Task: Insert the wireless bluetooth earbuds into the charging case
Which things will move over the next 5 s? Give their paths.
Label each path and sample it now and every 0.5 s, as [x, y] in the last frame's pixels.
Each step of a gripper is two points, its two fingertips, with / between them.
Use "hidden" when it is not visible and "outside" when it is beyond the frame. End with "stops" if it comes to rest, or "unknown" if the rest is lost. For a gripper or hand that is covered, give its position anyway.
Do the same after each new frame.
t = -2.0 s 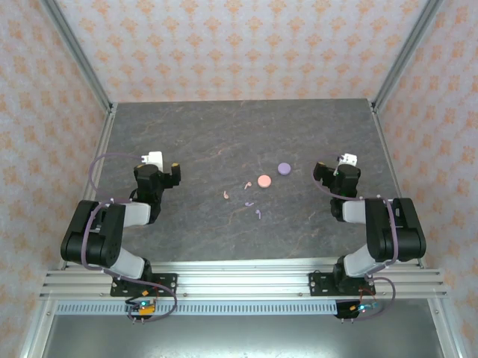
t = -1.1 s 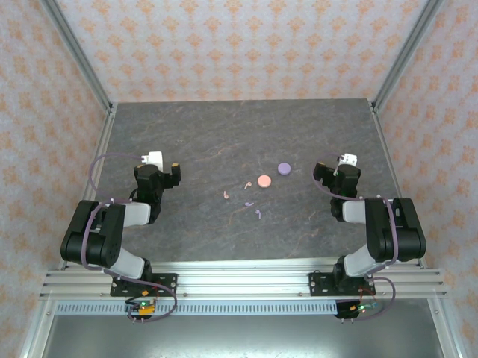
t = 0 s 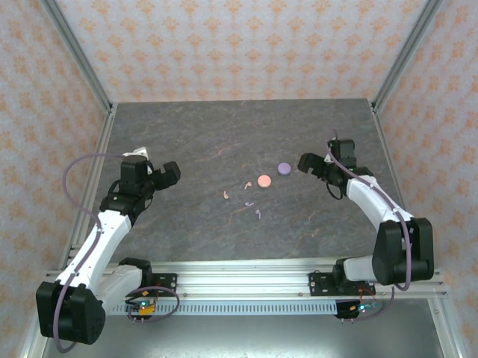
pink round charging case: [264, 181] [264, 181] [264, 181] [264, 181] [265, 181] [252, 169] [247, 165] stops
robot's left gripper: [148, 175]/[173, 167] [172, 185]/[197, 181] [171, 187]/[196, 183] [170, 188]/[195, 184] [169, 188]/[195, 184] [169, 188]/[195, 184] [171, 189]/[196, 185] [191, 174]/[212, 169] [216, 167]/[231, 162] [228, 169]/[239, 164] [232, 168]/[242, 163]
robot's right gripper: [304, 163]/[326, 172] [273, 177]/[293, 180] [261, 178]/[279, 179] [258, 182]/[275, 182] [260, 179]/[272, 180] [247, 168]/[258, 168] [239, 164]/[253, 165] [239, 163]/[256, 164] [252, 165]/[259, 168] [250, 162]/[254, 164] [250, 165]/[254, 167]

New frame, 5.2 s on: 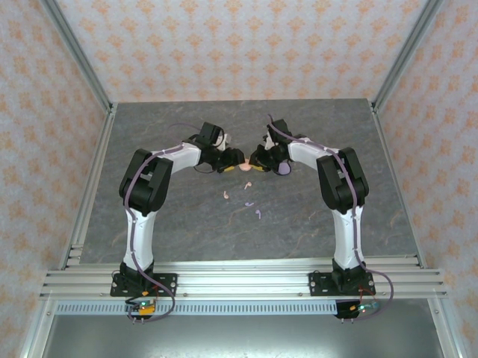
pink round charging case: [246, 165] [246, 165] [246, 165] [245, 165] [245, 149] [245, 146] [244, 148] [243, 150] [243, 146] [242, 142] [241, 139]
robot's left gripper: [234, 167]/[244, 163] [238, 167]/[246, 163] [242, 167]/[247, 164] [243, 166]/[245, 164] [242, 148]/[244, 148] [243, 145]/[245, 145] [243, 148]/[244, 148] [242, 149]/[243, 150] [242, 149]/[244, 150] [242, 151]/[245, 152] [242, 145]/[246, 146]
robot's right gripper: [250, 165]/[254, 167] [251, 165]/[254, 166] [251, 165]/[254, 166] [252, 164]/[257, 166] [263, 146]/[270, 151] [258, 140]/[264, 143] [248, 149]/[251, 149] [247, 150]/[249, 150] [247, 150]/[249, 150] [246, 141]/[247, 142] [246, 141]/[248, 141]

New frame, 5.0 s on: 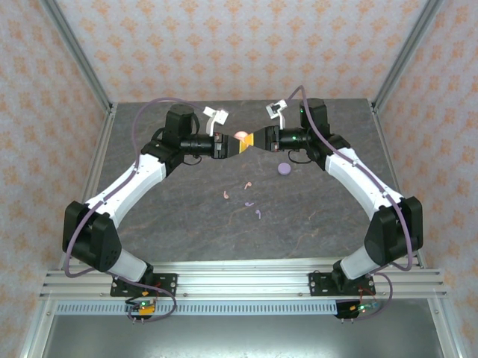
pink round charging case: [241, 139] [243, 141] [242, 148] [242, 152] [243, 151] [242, 149] [243, 148] [242, 148] [242, 151] [245, 158] [246, 160]
robot's left gripper: [242, 145]/[246, 146] [244, 147]/[246, 148] [242, 155]/[244, 156] [243, 158]/[244, 159] [244, 157]/[246, 158] [244, 154]/[247, 157] [244, 153]/[247, 155] [244, 153]/[246, 154] [242, 155]/[244, 157] [246, 160]/[248, 164] [248, 162]/[250, 166]
robot's right gripper: [246, 141]/[248, 141] [247, 144]/[250, 144] [248, 150]/[252, 149] [247, 150]/[251, 149] [246, 151]/[248, 151] [247, 151]/[248, 150] [247, 150]/[248, 150] [248, 152]/[251, 151] [254, 149]/[263, 146] [253, 157]/[262, 154] [252, 160]/[262, 157]

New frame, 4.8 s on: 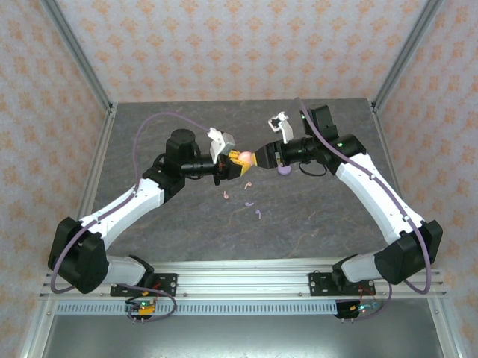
pink round charging case: [246, 160] [247, 161] [246, 165] [241, 170] [230, 177] stops
robot's left gripper: [247, 161]/[249, 164] [248, 163]/[250, 167] [249, 166]/[250, 170] [241, 175]/[243, 179] [231, 181]/[233, 184] stops
robot's right gripper: [252, 159]/[262, 156] [253, 160]/[263, 156] [257, 152]/[271, 149] [269, 163]/[284, 162] [259, 191]/[265, 191] [253, 193]/[255, 193] [250, 184]/[252, 184] [249, 182]/[251, 182] [254, 183]/[257, 183] [252, 188]/[254, 188] [251, 184]/[252, 184]

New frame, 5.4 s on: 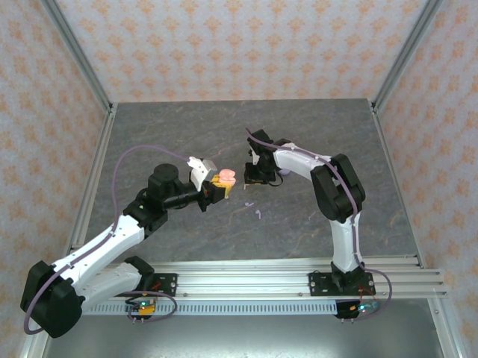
pink earbud: [246, 186] [246, 186] [246, 186] [245, 186] [246, 186] [253, 185] [261, 184] stops
robot's right gripper: [248, 183]/[254, 183] [245, 182]/[253, 183] [243, 181]/[250, 182] [242, 183]/[250, 183] [241, 184]/[247, 184] [247, 182]/[251, 182] [260, 181]/[266, 180] stops

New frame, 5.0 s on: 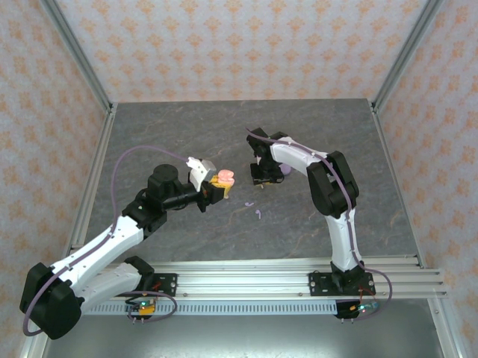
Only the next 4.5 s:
pink round charging case: [226, 178] [226, 178] [226, 178] [226, 178] [227, 175] [229, 172] [231, 168] [236, 163] [241, 159] [244, 157]
pink earbud: [261, 185] [262, 184] [262, 184] [263, 184] [262, 180] [258, 170] [251, 160] [247, 158] [243, 157] [240, 156]
robot's left gripper: [226, 182]/[229, 186] [226, 182]/[229, 186] [226, 182]/[229, 186] [226, 182]/[229, 185] [228, 180]/[231, 183] [229, 175]/[232, 178] [232, 173]/[235, 175] [241, 165]/[244, 167] [246, 160]/[249, 163] [247, 161]/[250, 163]
robot's right gripper: [259, 184]/[266, 183] [259, 182]/[265, 181] [259, 183]/[266, 182] [261, 182]/[265, 182] [265, 181]/[268, 181] [256, 166]/[260, 166] [251, 150]/[254, 151] [240, 151]/[243, 151] [241, 149]/[244, 149] [243, 148]/[246, 148]

